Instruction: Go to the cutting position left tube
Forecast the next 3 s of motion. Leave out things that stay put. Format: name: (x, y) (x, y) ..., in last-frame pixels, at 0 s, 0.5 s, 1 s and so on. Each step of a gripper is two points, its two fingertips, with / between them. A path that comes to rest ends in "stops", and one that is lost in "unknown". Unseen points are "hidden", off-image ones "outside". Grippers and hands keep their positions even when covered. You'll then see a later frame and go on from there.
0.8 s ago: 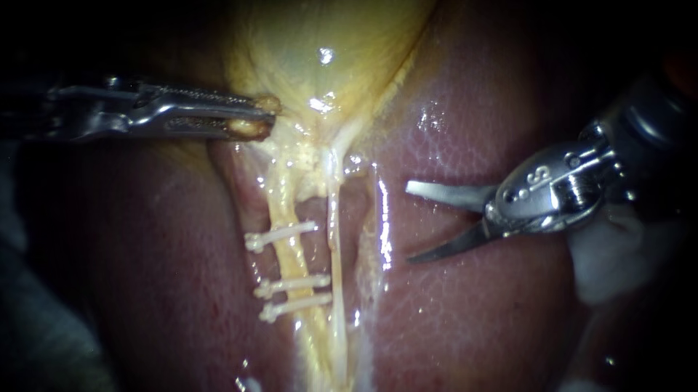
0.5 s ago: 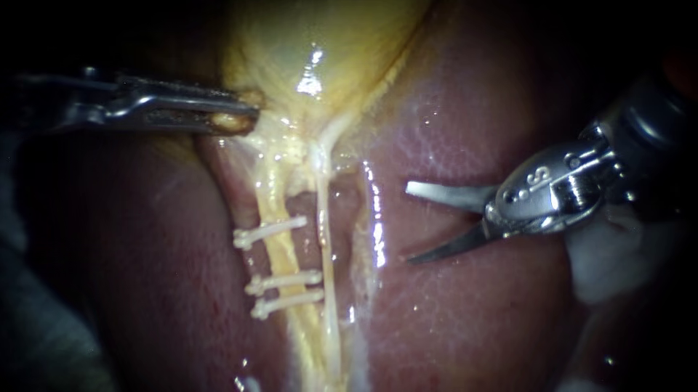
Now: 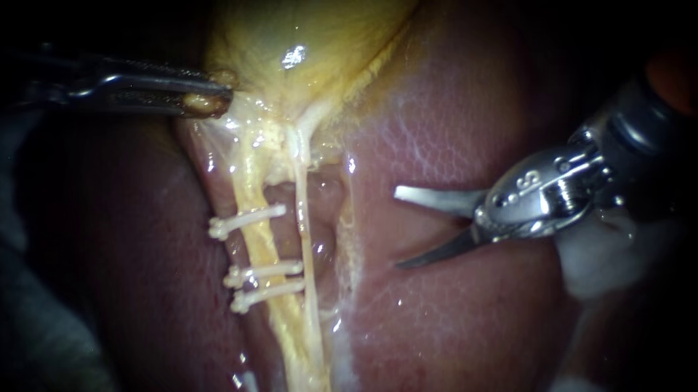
thick yellow tube: (266, 257) (266, 257) (266, 257) (266, 257) (265, 257) (258, 257) (252, 257)
white surgical clip: (245, 220) (248, 221) (248, 222) (249, 222) (246, 223) (238, 224) (229, 224)
right gripper: (396, 192)/(394, 266) (334, 220)/(335, 287) (308, 226)/(311, 285) (281, 233)/(287, 283) (238, 242)/(242, 294) (191, 243)/(201, 294) (179, 240)/(188, 292)

